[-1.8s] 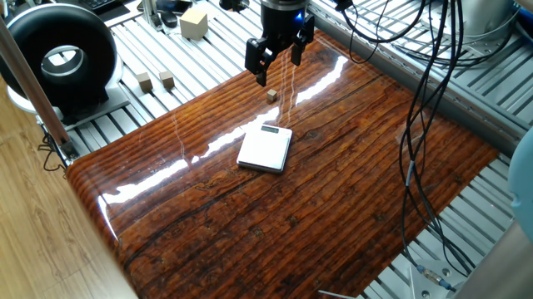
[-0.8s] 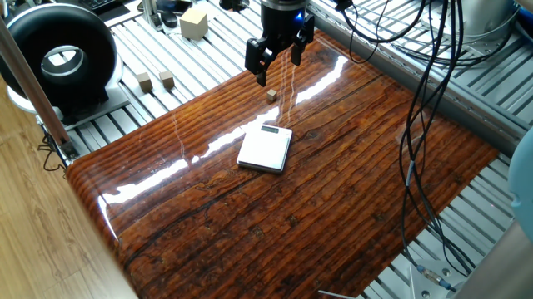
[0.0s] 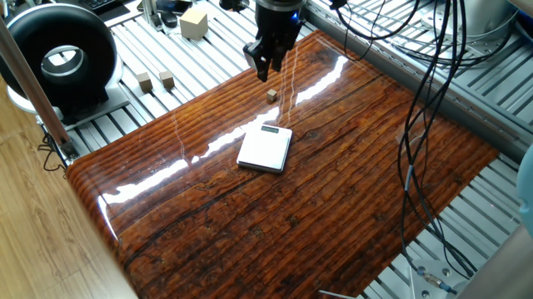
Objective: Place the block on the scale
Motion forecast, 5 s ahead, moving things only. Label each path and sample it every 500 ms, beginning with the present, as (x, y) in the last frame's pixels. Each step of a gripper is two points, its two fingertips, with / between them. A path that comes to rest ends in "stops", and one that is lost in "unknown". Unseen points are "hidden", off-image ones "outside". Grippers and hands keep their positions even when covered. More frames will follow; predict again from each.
gripper: (267, 75)/(268, 75) (263, 74)/(264, 74) (263, 80)/(263, 80) (263, 92)/(264, 92) (271, 101)/(272, 101) (270, 108)/(270, 108) (274, 111)/(274, 110) (263, 101)/(264, 100) (269, 84)/(270, 82) (268, 80)/(270, 77) (269, 81)/(275, 73)

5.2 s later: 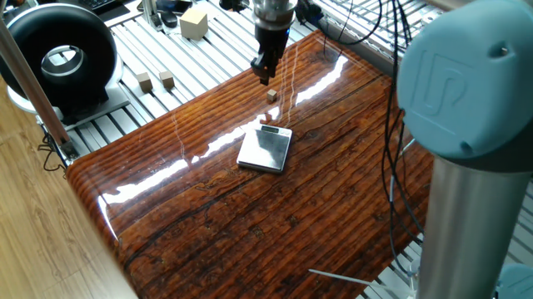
small wooden block: (272, 96) (272, 96) (272, 96) (272, 96) (272, 96) (272, 96) (272, 96) (269, 110) (266, 123) (264, 133) (263, 137)
gripper: (264, 83)/(271, 76) (264, 88)/(272, 80) (267, 93)/(276, 85) (269, 96)/(277, 89) (269, 97)/(275, 91) (272, 94)/(274, 92) (271, 98)/(272, 97) (269, 112)/(270, 111) (264, 126)/(265, 125) (262, 133)/(265, 131) (259, 137)/(263, 135)

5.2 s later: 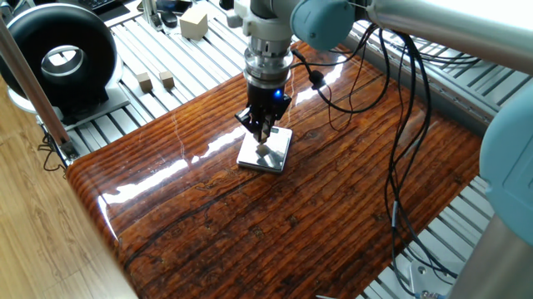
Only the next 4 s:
gripper: (258, 138)/(265, 135) (257, 141)/(269, 135) (256, 140)/(270, 133) (257, 126)/(260, 125) (253, 103)/(254, 103) (262, 77)/(263, 77) (268, 71)/(268, 71) stops

